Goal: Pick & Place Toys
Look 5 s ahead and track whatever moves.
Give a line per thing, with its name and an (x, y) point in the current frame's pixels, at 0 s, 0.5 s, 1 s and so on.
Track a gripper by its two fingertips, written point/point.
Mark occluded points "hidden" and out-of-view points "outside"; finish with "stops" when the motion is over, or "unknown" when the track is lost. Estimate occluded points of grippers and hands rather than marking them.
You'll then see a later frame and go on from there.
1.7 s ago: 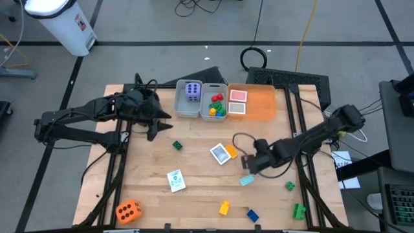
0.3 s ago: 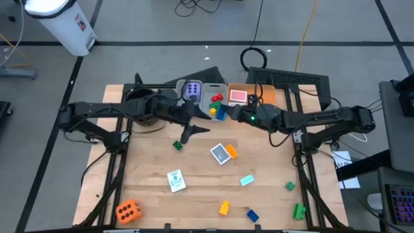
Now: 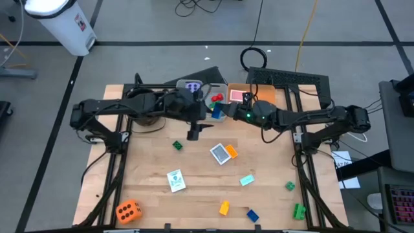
blue toy block: (217, 111) (216, 108) (216, 107) (217, 107) (217, 106) (215, 100) (203, 85) (209, 66) (224, 70) (234, 72) (234, 71)
robot's left gripper: (215, 114)/(214, 126) (215, 111)/(213, 123) (216, 112)/(214, 123) (217, 115)/(217, 115) (216, 115)/(216, 115) (215, 107)/(215, 107) (204, 93)/(204, 94) (205, 67)/(205, 67) (227, 68)/(227, 68) (230, 70)/(230, 70) (230, 71)/(230, 71)
robot's right gripper: (216, 104)/(219, 105) (216, 101)/(218, 102) (217, 100)/(218, 102) (217, 100)/(218, 102) (216, 99)/(218, 101) (219, 87)/(220, 89) (226, 77)/(226, 75) (219, 90)/(225, 78) (229, 78)/(238, 66) (230, 75)/(238, 64) (230, 75)/(235, 69)

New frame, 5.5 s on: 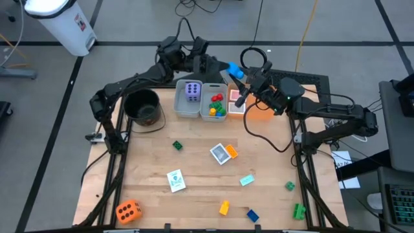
blue toy block: (235, 71) (226, 76) (218, 81) (210, 86) (210, 92) (212, 96) (215, 100) (215, 100) (217, 100) stops
robot's left gripper: (231, 66)/(230, 66) (211, 41)/(206, 43) (187, 33)/(181, 38) (187, 50)/(185, 54) (188, 51)/(185, 56) (188, 53)/(186, 58) (188, 55)/(186, 59) (188, 55)/(186, 59) (188, 55)/(186, 59) (188, 55)/(186, 59) (165, 62)/(163, 68)
robot's right gripper: (231, 73)/(236, 67) (232, 73)/(236, 68) (220, 76)/(223, 72) (210, 90)/(213, 86) (209, 97)/(212, 94) (212, 101)/(215, 98) (216, 102)/(218, 98) (217, 103)/(220, 99) (218, 104)/(221, 99) (217, 99)/(222, 93) (214, 87)/(219, 81)

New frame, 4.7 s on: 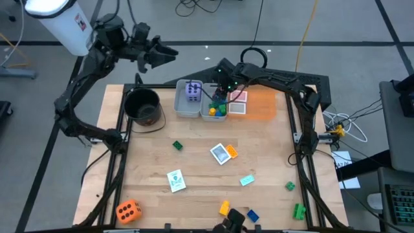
robot's left gripper: (179, 54)/(176, 59) (163, 74)/(161, 81) (165, 96)/(163, 102) (175, 113)/(173, 119) (180, 113)/(180, 118) stops
robot's right gripper: (217, 95)/(222, 88) (208, 85)/(214, 79) (204, 106)/(206, 102) (208, 139)/(212, 131) (228, 151)/(234, 144) (229, 154)/(236, 148) (229, 149)/(235, 144) (233, 150)/(238, 146) (235, 148)/(236, 148) (235, 148)/(235, 148) (232, 144)/(232, 144)

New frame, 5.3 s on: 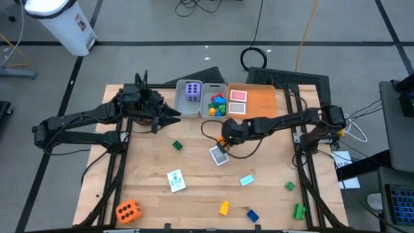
yellow-orange toy brick: (223, 142) (212, 134) (212, 133) (212, 133) (212, 135) (212, 135) (212, 135) (210, 133) (209, 131) (209, 128) (210, 126)
robot's left gripper: (182, 115)/(181, 120) (183, 111)/(182, 117) (183, 110)/(182, 116) (183, 109)/(182, 115) (183, 110)/(182, 115) (183, 109)/(182, 115) (183, 109)/(182, 115) (183, 110)/(182, 115) (183, 110)/(182, 115) (186, 110)/(186, 117) (207, 114)/(206, 123)
robot's right gripper: (224, 140)/(224, 140) (214, 119)/(214, 119) (209, 124)/(211, 121) (208, 136)/(213, 126) (209, 140)/(213, 128) (212, 141)/(215, 131) (212, 140)/(215, 132) (213, 138)/(215, 134) (211, 135)/(213, 131) (211, 126)/(213, 121) (214, 133)/(215, 128)

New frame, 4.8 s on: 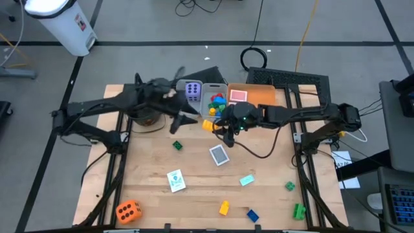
yellow-orange toy brick: (209, 126) (211, 125) (213, 123) (214, 123) (214, 123) (214, 123) (214, 122) (215, 108) (216, 89) (214, 91) (217, 91)
robot's left gripper: (199, 114)/(198, 122) (214, 119)/(212, 127) (215, 119)/(213, 128) (213, 118)/(212, 127) (212, 119)/(211, 127) (212, 120)/(211, 126) (212, 121)/(211, 127) (213, 110)/(213, 116) (213, 89)/(215, 93) (214, 94)/(218, 97) (214, 95)/(218, 97)
robot's right gripper: (213, 131)/(214, 126) (216, 134)/(216, 129) (216, 129)/(217, 123) (217, 128)/(217, 123) (217, 128)/(217, 122) (217, 128)/(217, 122) (217, 129)/(217, 121) (225, 115)/(227, 105) (234, 104)/(238, 96) (232, 106)/(236, 98) (230, 106)/(235, 98)

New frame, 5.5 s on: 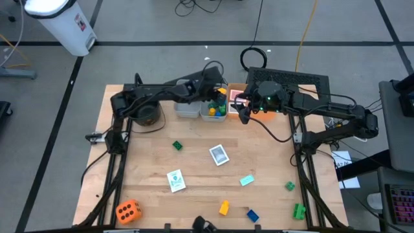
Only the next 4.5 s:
yellow-orange toy brick: (221, 92) (218, 93) hidden (208, 98) stops
robot's left gripper: (217, 92)/(222, 94) (214, 92)/(218, 94) (213, 92)/(218, 94) (213, 91)/(220, 94) (218, 86)/(223, 91) (193, 96)/(195, 105) (182, 118)/(183, 127) (183, 128)/(182, 137) (183, 132)/(182, 141) (183, 132)/(182, 141)
robot's right gripper: (231, 105)/(236, 96) (231, 105)/(236, 96) (231, 105)/(236, 96) (231, 105)/(236, 96) (231, 105)/(236, 96) (230, 106)/(235, 98) (239, 134)/(242, 123) (243, 174)/(242, 163) (246, 188)/(243, 177) (251, 185)/(248, 175)

